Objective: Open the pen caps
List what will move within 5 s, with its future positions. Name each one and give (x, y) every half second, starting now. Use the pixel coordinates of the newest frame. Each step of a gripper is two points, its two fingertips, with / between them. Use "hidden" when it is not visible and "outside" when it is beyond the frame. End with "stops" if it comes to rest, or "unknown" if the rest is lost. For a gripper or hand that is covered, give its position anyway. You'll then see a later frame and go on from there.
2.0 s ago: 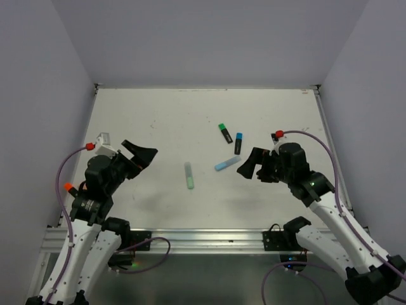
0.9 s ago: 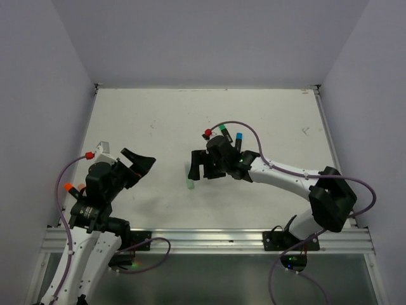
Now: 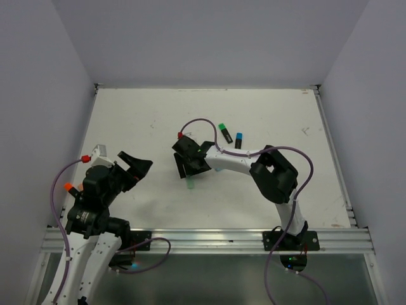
pale green highlighter body: (188, 173) (192, 172) (201, 170) (205, 158) (206, 160) (206, 161) stops
pale green cap: (190, 183) (195, 182) (202, 180) (204, 170) (205, 172) (204, 174) (204, 174) (205, 175) (205, 175) hidden hidden
robot's left gripper: (138, 173)/(151, 162) (138, 174)/(152, 162) (161, 165)/(172, 161) (188, 180)/(200, 180) (199, 176)/(211, 176) (203, 171)/(210, 171) (206, 170)/(208, 170) (207, 172)/(209, 173) (207, 172)/(209, 172) (207, 174)/(210, 174) (203, 178)/(210, 179)
robot's right gripper: (184, 175)/(198, 170) (190, 173)/(194, 171) (197, 169)/(202, 169) (202, 156)/(206, 157) (204, 159)/(207, 160) stops

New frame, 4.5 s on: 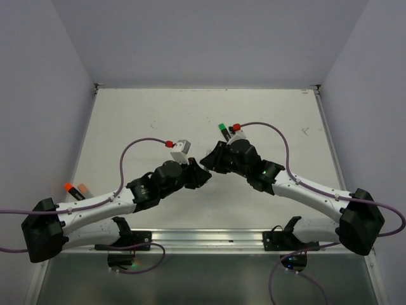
pale green highlighter body: (207, 163) (207, 163) (207, 163) (211, 156) (229, 147) (264, 153) (285, 174) (284, 177) stops
pale green cap: hidden hidden (205, 176) (203, 176) (199, 176) (195, 177) (193, 177) hidden hidden hidden hidden
robot's left gripper: (207, 174)/(210, 174) (203, 178)/(210, 179) (204, 178)/(210, 178) (208, 178)/(210, 178) (203, 179)/(205, 179) (197, 180)/(199, 180) (189, 178)/(192, 177) (184, 178)/(187, 178) (187, 173)/(190, 173) (186, 173)/(191, 173) (180, 176)/(192, 174)
robot's right gripper: (202, 161)/(206, 162) (201, 160)/(205, 161) (201, 160)/(205, 161) (202, 159)/(206, 160) (231, 129)/(235, 132) (266, 144)/(270, 147) (287, 171)/(291, 174) (283, 174)/(288, 177) (276, 165)/(292, 173) (242, 157)/(262, 164) (226, 158)/(244, 165)

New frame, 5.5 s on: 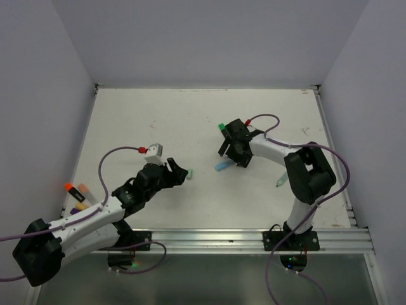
light blue highlighter body: (229, 163) (227, 161) (223, 167) (216, 166) (207, 173) (206, 172) (206, 170) (206, 171) (207, 172) (208, 172) (212, 168)
light blue cap: (220, 166) (221, 169) (220, 176) (215, 178) (206, 186) stops
robot's left gripper: (174, 173)/(186, 171) (172, 171)/(184, 170) (181, 170)/(191, 171) (195, 176)/(203, 178) (202, 178)/(211, 180) (203, 178)/(210, 180) (205, 181)/(211, 183) (208, 182)/(209, 183) stops
robot's right gripper: (222, 156)/(237, 164) (226, 158)/(230, 161) (222, 163)/(226, 165) (216, 162)/(220, 163) (205, 169)/(209, 170) (203, 168)/(207, 169) (204, 167)/(208, 167) (204, 167)/(208, 167) (200, 168)/(204, 168) (200, 168)/(205, 168) (203, 166)/(207, 166)

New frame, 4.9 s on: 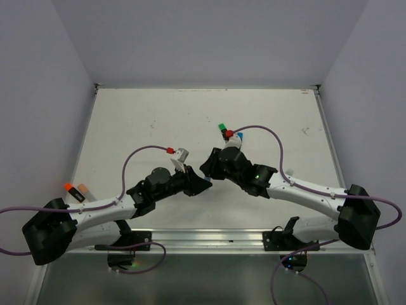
light blue highlighter body: (208, 172) (244, 141) (260, 152) (276, 167) (278, 172) stops
light blue cap: (207, 184) (204, 187) hidden hidden hidden hidden hidden hidden (188, 172) stops
robot's left gripper: (209, 182)/(211, 183) (207, 187)/(209, 188) (185, 176)/(188, 176) (172, 177)/(176, 177) (175, 173)/(179, 173) (184, 172)/(187, 171) (185, 171)/(188, 171) (183, 172)/(190, 171) (177, 175)/(189, 174) stops
robot's right gripper: (202, 167)/(206, 167) (237, 135)/(241, 137) (265, 146)/(269, 149) (275, 165)/(279, 167) (275, 171)/(279, 173) (272, 168)/(281, 174) (270, 162)/(287, 170) (244, 140)/(263, 145) (233, 142)/(249, 146) (232, 146)/(244, 148) (235, 146)/(241, 147)

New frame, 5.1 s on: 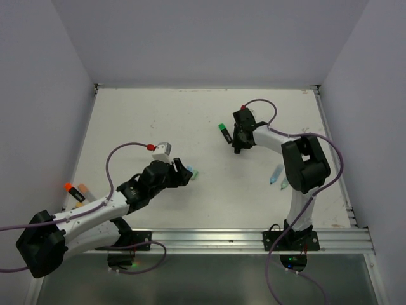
black highlighter body with blue tip: (238, 145) (242, 160) (228, 178) (216, 188) (211, 192) (211, 190) stops
bright blue cap: hidden hidden (223, 167) (211, 177) (206, 182) (207, 179) stops
robot's left gripper: (180, 174)/(191, 173) (188, 173)/(197, 172) (195, 176)/(203, 175) (202, 176)/(211, 175) (203, 175)/(211, 174) (206, 174)/(211, 174) (208, 176)/(211, 175) (207, 176)/(209, 176) stops
robot's right gripper: (236, 146)/(241, 147) (240, 157)/(245, 157) (227, 178)/(231, 176) (215, 191)/(219, 189) (209, 194)/(213, 192) (208, 192)/(213, 190) (208, 191)/(212, 188) (207, 191)/(212, 188) (205, 190)/(211, 187) stops

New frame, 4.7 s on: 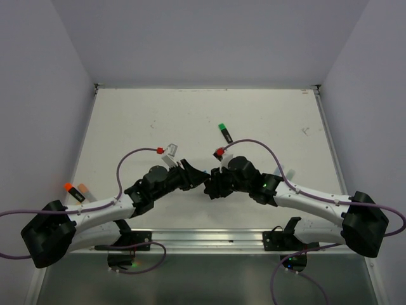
black highlighter body with blue tip: (210, 187) (207, 189) (207, 189) (204, 186) (204, 184) (223, 178) (246, 168) (259, 167) (263, 167) (267, 171) (268, 172)
bright blue cap: (206, 175) (204, 179) (204, 179) (201, 175) (197, 172) hidden (173, 176) (178, 179) (183, 179) stops
robot's left gripper: (204, 176)/(210, 175) (204, 176)/(209, 175) (204, 175)/(206, 175) (199, 170)/(201, 169) (187, 157)/(189, 156) (169, 144)/(171, 143) (172, 172)/(174, 171) (178, 175)/(180, 174) (180, 177)/(185, 175) (178, 177)/(188, 173) (173, 174)/(187, 167)
robot's right gripper: (205, 190)/(209, 188) (204, 192)/(208, 190) (203, 193)/(207, 190) (200, 191)/(204, 189) (197, 202)/(200, 200) (210, 208)/(215, 206) (245, 168)/(250, 169) (260, 167)/(265, 168) (260, 169)/(265, 170) (263, 168)/(277, 173) (247, 143)/(261, 146)

